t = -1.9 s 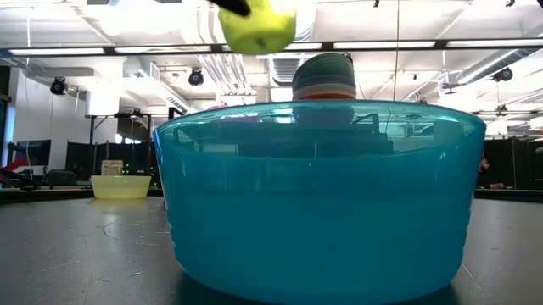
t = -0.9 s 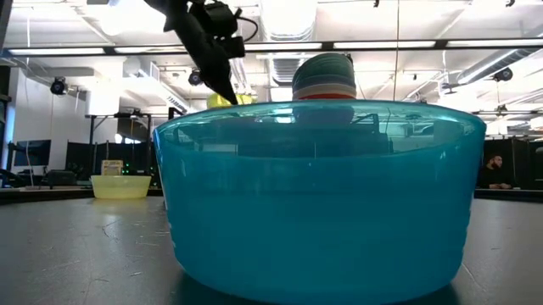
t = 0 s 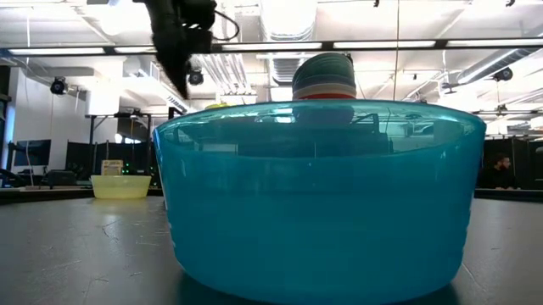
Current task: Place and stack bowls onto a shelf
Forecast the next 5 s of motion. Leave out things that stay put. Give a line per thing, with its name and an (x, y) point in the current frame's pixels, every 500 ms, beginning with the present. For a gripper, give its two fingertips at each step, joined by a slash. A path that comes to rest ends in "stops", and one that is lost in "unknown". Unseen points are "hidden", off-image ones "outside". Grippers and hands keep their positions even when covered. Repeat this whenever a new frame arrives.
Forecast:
pale yellow translucent bowl: (120, 186) (120, 186) (120, 186) (120, 186) (120, 186) (120, 186) (124, 165) (146, 107) (200, 80) (220, 87) (226, 97)
left gripper: (186, 98)/(187, 99) (151, 105)/(154, 105) (131, 152)/(134, 152) (127, 173)/(132, 173) (125, 182)/(129, 181) (126, 185)/(128, 184) (131, 163)/(133, 162) (157, 101)/(159, 100) (206, 72)/(208, 71) (226, 82)/(227, 80) (229, 91)/(231, 90)

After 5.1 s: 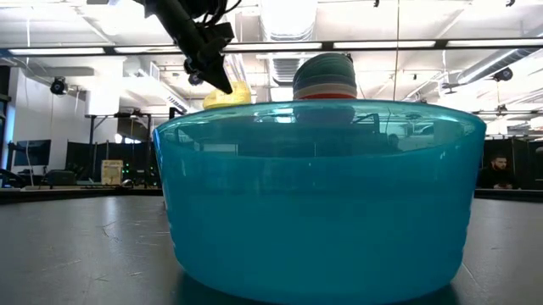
pale yellow translucent bowl: (227, 99) (230, 110) stops
turquoise translucent bowl: (319, 199) (319, 199) (319, 199) (319, 199) (319, 199) (318, 200) (314, 201) (327, 123) (329, 7) hidden hidden
left gripper: (229, 93)/(232, 91) (219, 64)/(222, 64) (211, 32)/(213, 33) (207, 15)/(209, 14) (206, 9)/(207, 8) (206, 8)/(207, 7) (206, 8)/(208, 7) (204, 3)/(205, 2) outside outside outside
right gripper: outside outside outside outside (397, 74)/(417, 69) (394, 107)/(433, 113) (398, 194)/(451, 212) (363, 155)/(384, 163) (300, 45)/(309, 47) outside outside

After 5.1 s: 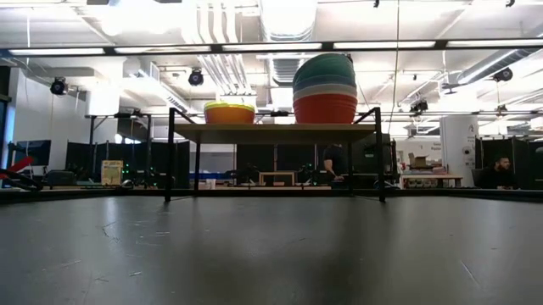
turquoise translucent bowl: hidden hidden hidden (258, 51) (243, 77) (231, 95) (231, 95) (232, 97) (232, 99) stops
left gripper: outside outside outside (259, 42)/(258, 44) (248, 74)/(247, 74) (240, 92)/(241, 91) (238, 81)/(239, 79) (236, 79)/(238, 78) (236, 87)/(238, 86) (237, 95)/(238, 94) (236, 93)/(237, 92)
right gripper: outside outside outside outside outside outside (339, 23)/(341, 25) (335, 32)/(338, 34) (330, 47)/(332, 49) (324, 63)/(327, 64) (324, 67)/(327, 68)

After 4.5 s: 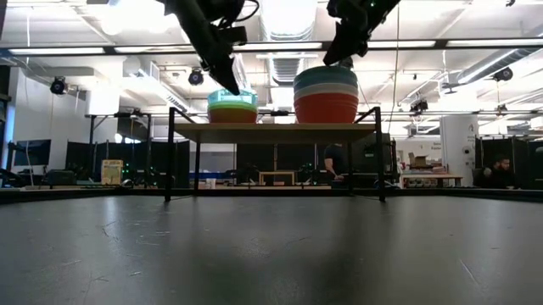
left gripper: (237, 95)/(238, 94) (236, 93)/(237, 92) (234, 91)/(236, 89) (217, 77)/(219, 75) (195, 60)/(198, 58) (188, 67)/(189, 65) (184, 80)/(184, 78) (178, 100)/(178, 98) (176, 115)/(177, 113) (175, 124)/(176, 122) (170, 106)/(171, 104)
right gripper: (324, 63)/(327, 64) (324, 67)/(327, 68) (325, 70)/(327, 71) (337, 52)/(339, 53) (352, 27)/(354, 29) (366, 42)/(367, 44) (378, 66)/(379, 69) (390, 97)/(391, 99) (392, 107)/(393, 109) (393, 112)/(394, 114) (395, 103)/(396, 104)

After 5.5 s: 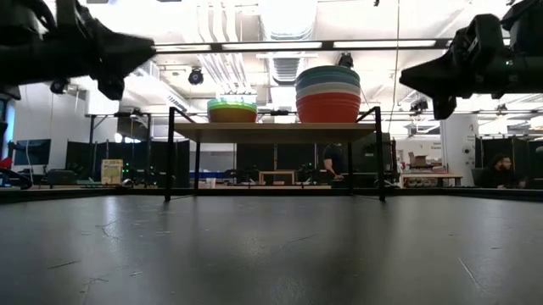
left gripper: (154, 46)/(155, 50) (128, 7)/(131, 17) (122, 0)/(126, 10) (124, 2)/(127, 13) stops
right gripper: (400, 80)/(401, 76) (418, 42)/(422, 33) (426, 26)/(432, 17) stops

